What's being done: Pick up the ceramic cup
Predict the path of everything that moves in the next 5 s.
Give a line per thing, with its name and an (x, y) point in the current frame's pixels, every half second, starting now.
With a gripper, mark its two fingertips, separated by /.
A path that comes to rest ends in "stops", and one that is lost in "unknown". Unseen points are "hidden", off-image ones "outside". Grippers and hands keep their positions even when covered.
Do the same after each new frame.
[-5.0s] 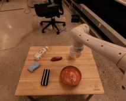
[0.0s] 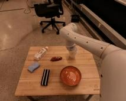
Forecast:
robot's right gripper: (72, 58)/(69, 53) (71, 57)/(69, 52) (71, 57)/(69, 52) (70, 57)/(68, 52) (68, 56)/(65, 51) (69, 57)/(66, 50) (71, 57)/(67, 47) (74, 57)/(70, 47) (76, 58)/(73, 48) (77, 59)/(73, 50) (77, 61)/(73, 52)

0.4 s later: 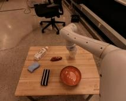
robot's right gripper: (72, 58)/(69, 52) (71, 57)/(68, 52) (71, 57)/(69, 53) (69, 57)/(67, 51) (68, 57)/(65, 51) (71, 57)/(66, 47) (73, 57)/(69, 47) (76, 58)/(72, 48) (77, 59)/(73, 50) (77, 60)/(73, 52) (76, 59)/(73, 54)

